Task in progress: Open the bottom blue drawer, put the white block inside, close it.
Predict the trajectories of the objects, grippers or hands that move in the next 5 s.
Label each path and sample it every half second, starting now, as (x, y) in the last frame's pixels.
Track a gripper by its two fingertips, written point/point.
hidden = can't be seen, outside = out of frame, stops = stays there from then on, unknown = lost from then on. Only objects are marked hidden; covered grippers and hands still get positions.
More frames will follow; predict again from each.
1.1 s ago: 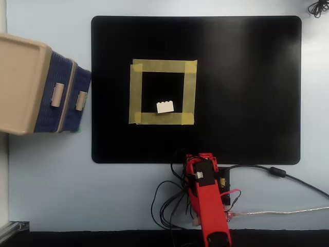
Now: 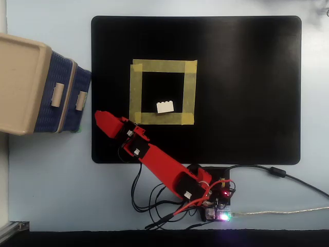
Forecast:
blue drawer with beige handle: (52, 92) (52, 92) (61, 95) (81, 101) (94, 105) stops
white block: (165, 107) (165, 107) (165, 107) (165, 107) (165, 107) (165, 107) hidden hidden (166, 101) (143, 105) (114, 109)
red robot gripper: (96, 112)/(100, 115) (84, 103)/(88, 108) (85, 100)/(90, 105) (107, 105)/(111, 110) (133, 111)/(141, 112) (155, 112)/(169, 108) (156, 107)/(173, 104) (159, 102)/(171, 104) (162, 97)/(168, 105) (137, 100)/(145, 109) (105, 106)/(117, 113)

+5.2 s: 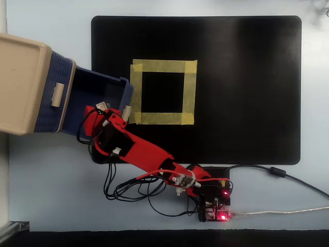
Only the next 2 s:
blue drawer with beige handle: (95, 105) (95, 105) (58, 94) (51, 92) (51, 92)
red robot gripper: (93, 109)/(106, 115) (133, 121)/(149, 126) (83, 97)/(90, 102) (132, 99)/(137, 103) (193, 154)/(198, 155)

